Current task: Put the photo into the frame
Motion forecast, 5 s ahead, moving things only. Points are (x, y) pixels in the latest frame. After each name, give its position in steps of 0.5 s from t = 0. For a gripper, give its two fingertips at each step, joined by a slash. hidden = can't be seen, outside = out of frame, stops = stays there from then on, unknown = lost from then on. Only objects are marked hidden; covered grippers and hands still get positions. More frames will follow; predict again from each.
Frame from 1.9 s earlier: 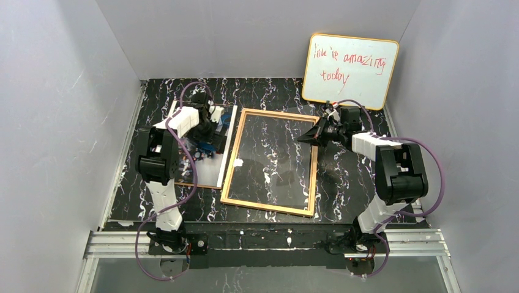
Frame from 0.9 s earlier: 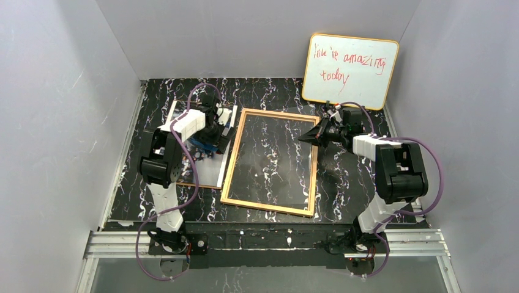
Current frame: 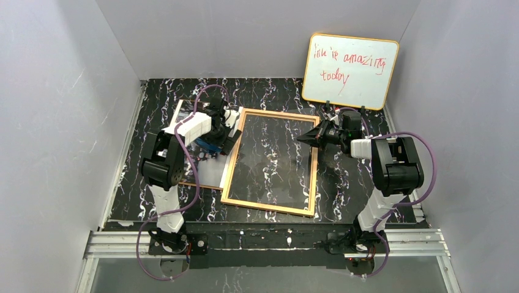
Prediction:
clear plastic sheet: (273, 160) (273, 160) (273, 160) (273, 155) (271, 150) (271, 150) (269, 140) (262, 130) (263, 139) (270, 153) (273, 160)
robot's left gripper: (213, 145)/(231, 154) (211, 144)/(229, 153) (205, 144)/(223, 151) (202, 143)/(221, 151) (188, 138)/(208, 143) (182, 135)/(203, 137) (185, 137)/(205, 139) (178, 134)/(198, 133) (173, 137)/(193, 135) (183, 142)/(202, 142) (194, 143)/(214, 145)
robot's right gripper: (297, 138)/(297, 138) (298, 140)/(301, 144) (298, 136)/(303, 141) (298, 132)/(298, 132) (292, 116)/(292, 116) (291, 110)/(291, 110) (293, 111)/(293, 111) (271, 88)/(271, 88) (288, 113)/(288, 113) (293, 128)/(293, 128) (295, 138)/(295, 138)

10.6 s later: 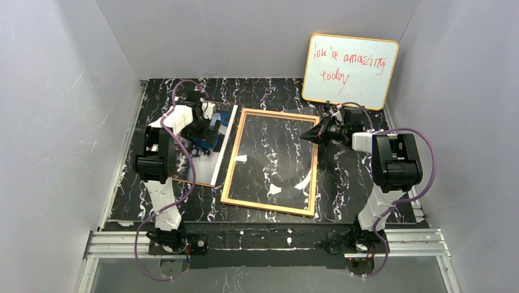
robot's left gripper: (194, 142)/(214, 146) (196, 142)/(215, 146) (202, 142)/(221, 148) stops
robot's right gripper: (301, 136)/(301, 136) (301, 139)/(301, 139) (300, 138)/(300, 138) (300, 138)/(300, 138) (300, 136)/(300, 136) (300, 136)/(300, 136) (299, 131)/(299, 131) (299, 130)/(299, 130) (298, 129)/(298, 129) (295, 126)/(295, 126) (294, 131)/(294, 131)

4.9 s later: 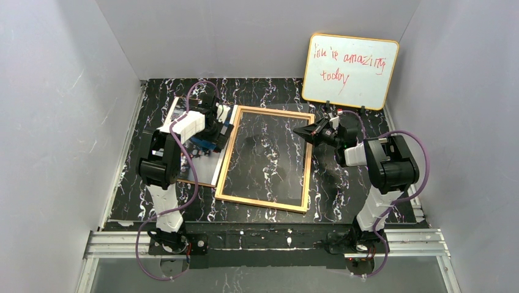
clear plastic sheet: (268, 154) (268, 156) (268, 156) (268, 151) (267, 151) (267, 152) (267, 154) (265, 150) (264, 145) (255, 122) (261, 149)
robot's left gripper: (205, 141)/(224, 148) (205, 141)/(224, 148) (205, 141)/(224, 148) (205, 142)/(224, 148) (179, 128)/(199, 128) (186, 137)/(205, 137) (198, 143)/(217, 145) (199, 143)/(218, 145) (199, 142)/(218, 145) (179, 132)/(198, 130) (184, 139)/(203, 138)
robot's right gripper: (294, 130)/(294, 130) (293, 122)/(298, 131) (296, 130)/(303, 138) (295, 128)/(295, 128) (283, 96)/(283, 96) (287, 116)/(287, 116) (289, 119)/(289, 129) (289, 135)/(291, 141) (285, 119)/(285, 119) (275, 100)/(275, 100) (281, 143)/(281, 143)

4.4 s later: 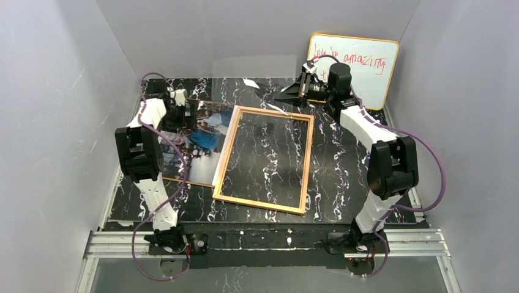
clear plastic sheet: (254, 118) (260, 145) (264, 158) stops
robot's left gripper: (181, 132)/(199, 131) (183, 137)/(202, 136) (193, 139)/(212, 140) (196, 138)/(215, 141) stops
robot's right gripper: (275, 97)/(275, 97) (280, 142)/(280, 142) (287, 141)/(287, 141) (287, 144)/(287, 144) (287, 147)/(287, 147) (288, 148)/(288, 148) (288, 149)/(288, 149) (289, 149)/(289, 149) (290, 147)/(290, 147) (289, 144)/(289, 144) (287, 140)/(287, 140)

